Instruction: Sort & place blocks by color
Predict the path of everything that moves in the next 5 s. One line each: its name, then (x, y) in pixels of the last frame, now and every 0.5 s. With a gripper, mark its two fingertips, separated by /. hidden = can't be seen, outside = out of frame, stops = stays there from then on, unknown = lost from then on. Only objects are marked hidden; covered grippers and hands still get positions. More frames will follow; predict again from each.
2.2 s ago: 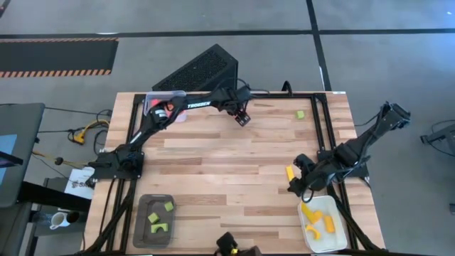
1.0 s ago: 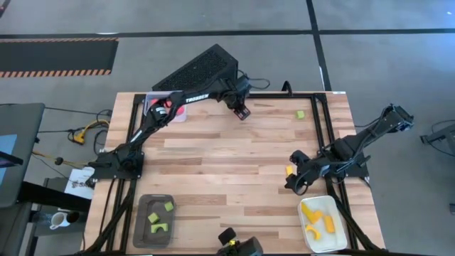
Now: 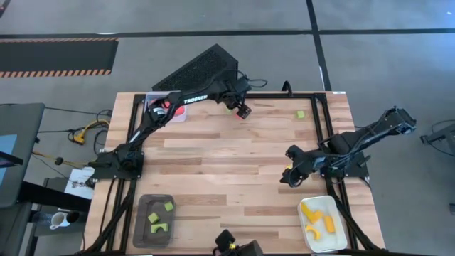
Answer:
red block: (237, 113) (237, 113) (237, 113) (237, 113) (237, 113) (236, 112) (234, 111) (231, 108) (228, 104) (217, 101) (173, 107)
green rectangular block: (230, 107) hidden hidden hidden hidden hidden hidden hidden hidden (219, 103) (219, 103)
robot's left gripper: (233, 103)/(242, 110) (236, 108)/(247, 115) (237, 109)/(245, 115) (237, 109)/(242, 113) (237, 109)/(242, 112) (236, 107)/(242, 109) (233, 109)/(237, 111) (224, 106)/(228, 107) (224, 107)/(226, 109) (215, 99)/(217, 101) (170, 105)/(174, 106)
robot's right gripper: (280, 182)/(287, 177) (281, 183)/(287, 178) (281, 183)/(287, 178) (281, 184)/(287, 178) (281, 184)/(287, 178) (281, 184)/(287, 178) (281, 184)/(287, 178) (281, 184)/(287, 178) (281, 184)/(287, 178) (278, 182)/(284, 177) (271, 175)/(276, 171)

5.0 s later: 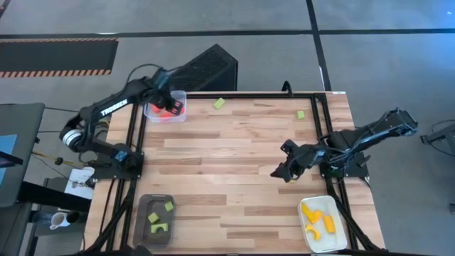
green rectangular block: (219, 103) (219, 103) (219, 103) (219, 103) hidden hidden hidden (214, 102) (198, 121) (170, 167) (155, 202)
robot's left gripper: (170, 105)/(174, 106) (162, 106)/(168, 109) (164, 100)/(174, 105) (200, 99)/(209, 105) (213, 103)/(221, 109) (213, 101)/(220, 107) (213, 106)/(216, 108) (211, 100)/(213, 103) (197, 118)/(198, 122) (164, 159)/(165, 163) (149, 208)/(150, 212)
robot's right gripper: (271, 175)/(276, 171) (269, 173)/(275, 168) (270, 175)/(275, 169) (270, 174)/(275, 169) (270, 174)/(275, 169) (270, 175)/(275, 169) (270, 175)/(275, 169) (270, 175)/(275, 169) (266, 162)/(272, 157) (258, 135)/(264, 131) (258, 121)/(264, 118)

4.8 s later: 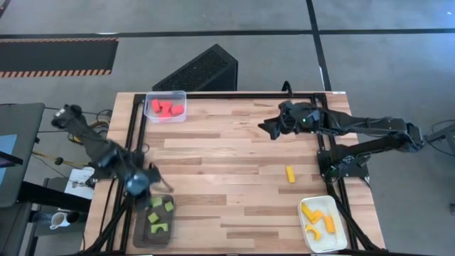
yellow rectangular block: (290, 174) (290, 174) (290, 174) (290, 174) (290, 174) (290, 174) (290, 174) (291, 174) (291, 174) (289, 180) (287, 185)
robot's left gripper: (152, 199)/(153, 203) (150, 205)/(151, 209) (149, 203)/(150, 211) (154, 203)/(153, 215) (183, 157)/(183, 170) (196, 128)/(198, 141) (202, 131)/(203, 141) stops
robot's right gripper: (258, 126)/(264, 122) (258, 123)/(263, 119) (258, 125)/(263, 122) (258, 126)/(263, 122) (261, 145)/(266, 142) (291, 174)/(302, 172) (287, 178)/(297, 173) (286, 178)/(296, 173) (291, 175)/(295, 172) (288, 175)/(290, 174) (292, 198)/(294, 196)

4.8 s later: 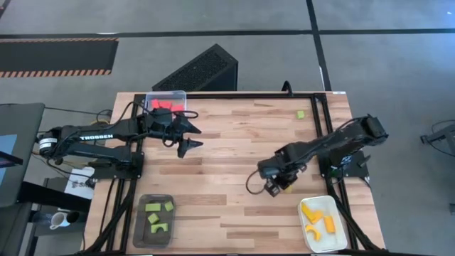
yellow rectangular block: (287, 185) hidden hidden hidden (316, 208) stops
robot's left gripper: (201, 133)/(203, 143) (202, 128)/(205, 138) (203, 124)/(206, 135) (203, 125)/(206, 135) (203, 124)/(206, 134) (202, 121)/(206, 130) (200, 121)/(205, 129) (200, 125)/(205, 132) stops
robot's right gripper: (284, 186)/(286, 184) (312, 211)/(314, 210) (324, 217)/(327, 216) (324, 215)/(331, 211) (315, 206)/(325, 202) (287, 153)/(295, 151) (292, 118)/(301, 117) (294, 117)/(304, 114) (295, 116)/(305, 113) (295, 117)/(305, 114) (288, 118)/(298, 114)

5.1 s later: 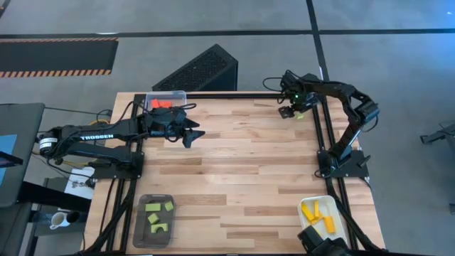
robot's right gripper: (291, 118)/(301, 113) (292, 118)/(302, 115) (291, 116)/(301, 114) (291, 119)/(301, 114) (277, 114)/(286, 109) (295, 118)/(306, 118) (294, 118)/(304, 122) (290, 118)/(300, 121) (290, 119)/(302, 122) (293, 112)/(304, 117) (291, 116)/(297, 118)

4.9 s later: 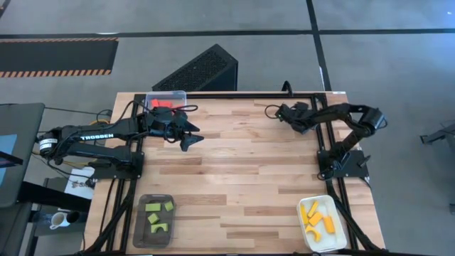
green cube: hidden hidden (248, 139) (236, 141) (227, 142) (228, 142) (224, 143) (202, 153) (166, 199) (160, 213) hidden
robot's left gripper: (200, 130)/(204, 138) (201, 132)/(204, 139) (216, 141)/(219, 137) (229, 142)/(231, 136) (229, 145)/(232, 140) (230, 144)/(231, 142) (229, 142)/(230, 140) (204, 151)/(206, 151) (162, 206)/(164, 209) (161, 211)/(163, 215) (163, 206)/(164, 215)
robot's right gripper: (292, 115)/(299, 117) (265, 123)/(270, 123) (243, 142)/(245, 135) (232, 146)/(233, 138) (223, 147)/(224, 138) (223, 147)/(224, 139) (226, 148)/(228, 136) (248, 138)/(250, 127) (243, 132)/(246, 121) stops

